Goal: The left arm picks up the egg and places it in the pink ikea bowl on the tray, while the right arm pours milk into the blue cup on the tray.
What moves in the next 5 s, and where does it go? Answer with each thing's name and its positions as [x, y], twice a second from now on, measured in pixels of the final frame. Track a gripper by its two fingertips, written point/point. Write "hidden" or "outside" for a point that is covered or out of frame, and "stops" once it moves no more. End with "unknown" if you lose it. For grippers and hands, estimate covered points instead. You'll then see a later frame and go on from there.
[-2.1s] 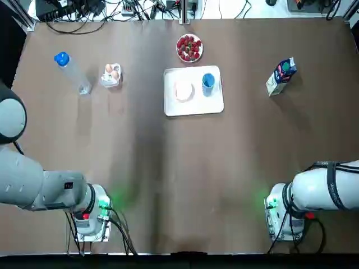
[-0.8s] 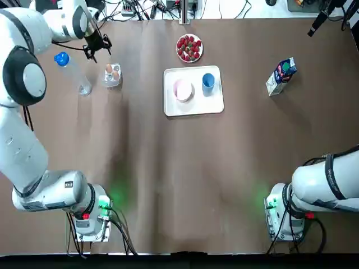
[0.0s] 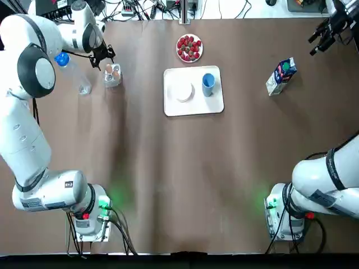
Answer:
brown egg: [109, 68] [109, 68] [109, 68] [109, 68] [109, 68] [109, 65] [119, 60] [133, 59] [152, 68] [172, 78] [183, 85]
left gripper: [100, 71]/[114, 63] [102, 72]/[114, 65] [104, 72]/[113, 67] [105, 72]/[114, 67] [106, 70]/[113, 66] [106, 67]/[112, 63] [116, 61]/[123, 57] [130, 60]/[137, 56] [149, 70]/[156, 66] [168, 80]/[175, 75] [174, 80]/[184, 73]
right gripper: [309, 41]/[311, 54] [300, 53]/[304, 69] [290, 65]/[296, 83] [285, 68]/[292, 86] [283, 69]/[289, 86] [281, 69]/[287, 86] [280, 71]/[286, 88] [279, 73]/[284, 89] [279, 75]/[283, 90] [278, 77]/[281, 90] [277, 76]/[280, 88]

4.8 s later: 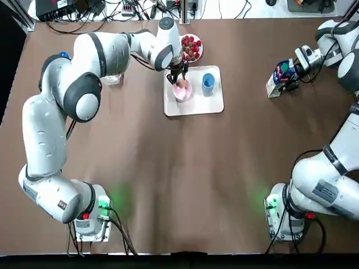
brown egg: [181, 83] [185, 89] [185, 94] stops
blue and white milk carton: [280, 78] [277, 75] [274, 75] [273, 71] [267, 60] [257, 56] [245, 57] [238, 61] [234, 64] [234, 64] [256, 53]
left gripper: [177, 86]/[185, 80] [169, 71]/[183, 62] [127, 43]/[145, 40] [95, 24]/[115, 23] [84, 23]/[105, 22] [78, 23]/[100, 23] [75, 24]/[97, 24] [74, 25]/[94, 25] stops
right gripper: [278, 78]/[280, 90] [275, 74]/[278, 86] [273, 72]/[277, 83] [273, 68]/[277, 78] [269, 58]/[274, 67] [262, 52]/[265, 61] [252, 53]/[253, 62] [246, 55]/[246, 64] [242, 58]/[241, 67] [242, 58]/[242, 67] [262, 49]/[264, 58]

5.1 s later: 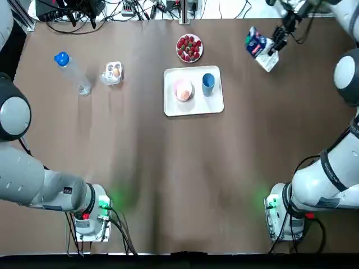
blue and white milk carton: [262, 49] [276, 54] [280, 63] [283, 72] [285, 78] [286, 80] [287, 82] stops
right gripper: [268, 47]/[270, 55] [278, 52]/[281, 62] [281, 61]/[282, 73] [282, 69]/[283, 81] [284, 75]/[284, 87] [285, 77]/[284, 89] [285, 78]/[284, 92] [285, 80]/[285, 96] [286, 77]/[286, 96] [291, 77]/[291, 96] [295, 73]/[296, 92]

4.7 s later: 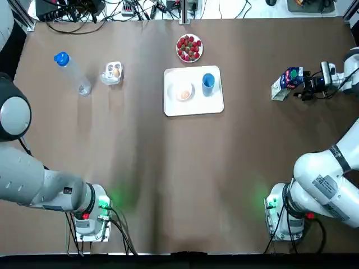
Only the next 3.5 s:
right gripper: [294, 76]/[293, 95] [296, 70]/[298, 88] [301, 58]/[306, 69] [309, 44]/[313, 54] [310, 26]/[311, 34] [297, 22]/[306, 23] [289, 20]/[304, 20] [284, 19]/[302, 19]

